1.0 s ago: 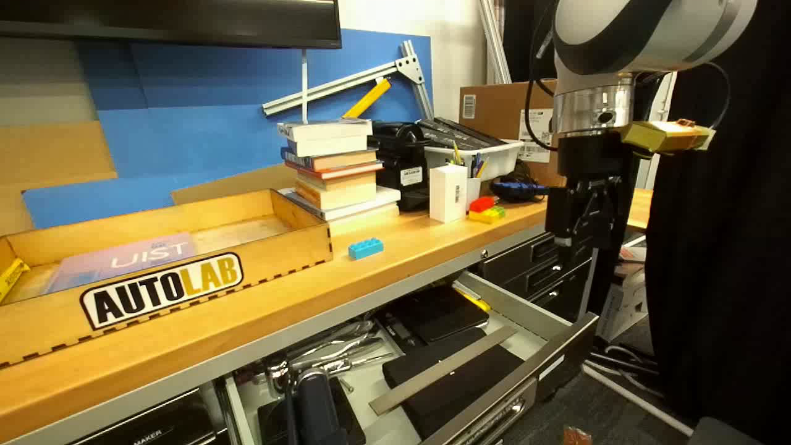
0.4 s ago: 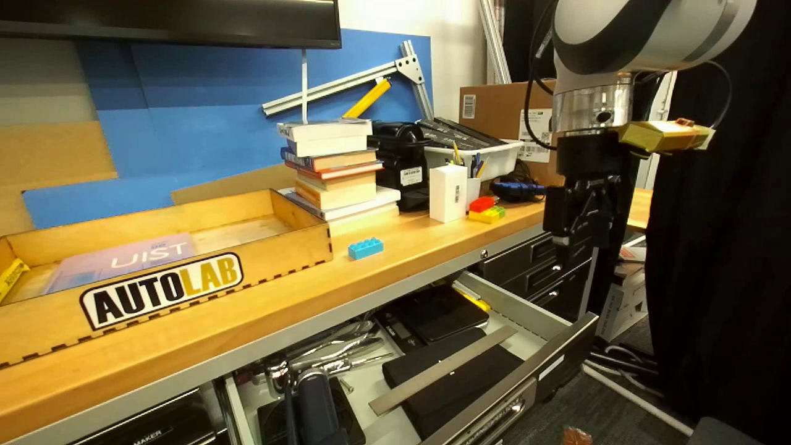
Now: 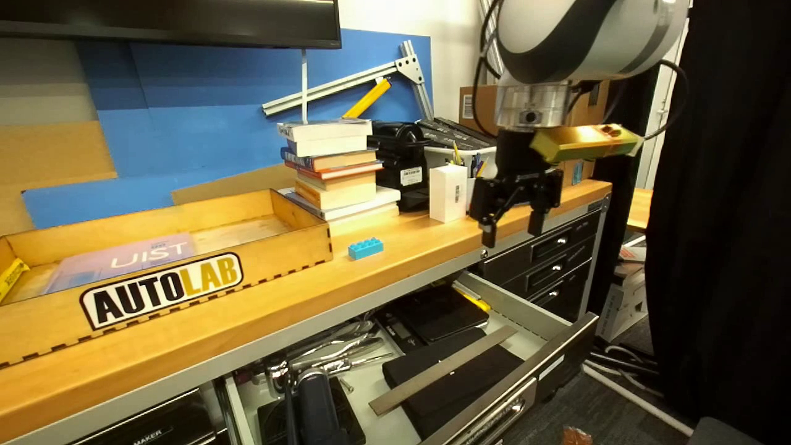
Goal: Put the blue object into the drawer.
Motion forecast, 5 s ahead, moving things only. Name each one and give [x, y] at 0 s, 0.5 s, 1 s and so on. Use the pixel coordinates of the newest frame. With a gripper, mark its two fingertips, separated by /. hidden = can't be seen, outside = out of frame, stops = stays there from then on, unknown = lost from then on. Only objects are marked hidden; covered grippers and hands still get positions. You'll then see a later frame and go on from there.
blue toy brick: [366, 248] [366, 248] [366, 248] [366, 248] [366, 248] [367, 248] [382, 250] [412, 267] [436, 308] [449, 330] [449, 330]
gripper: [537, 235]/[495, 246] [449, 241]/[401, 256] [388, 242]/[344, 261] [370, 235]/[330, 253] [377, 229]/[340, 247] [384, 238]/[351, 256] [386, 244]/[360, 258] [434, 253]/[408, 268] [455, 301]/[431, 320] [464, 308]/[431, 333] [535, 311]/[499, 337]

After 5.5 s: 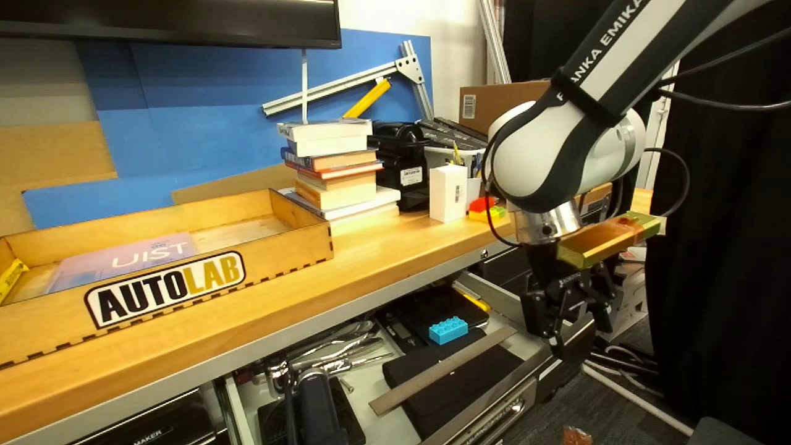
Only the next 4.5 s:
blue toy brick: [449, 330] [441, 325] [421, 311] [408, 300] hidden hidden hidden hidden hidden hidden
black tool drawer with metal handle: [414, 367] [406, 364] [388, 360] [370, 356] [359, 353] [353, 350] stops
gripper: [604, 331]/[564, 357] [581, 363]/[556, 383] [526, 343]/[491, 369] [476, 340]/[442, 365] [439, 328]/[404, 351] [415, 327]/[378, 349] [406, 325]/[367, 344] [392, 313]/[352, 331] [450, 296]/[414, 321] [482, 274]/[452, 306]

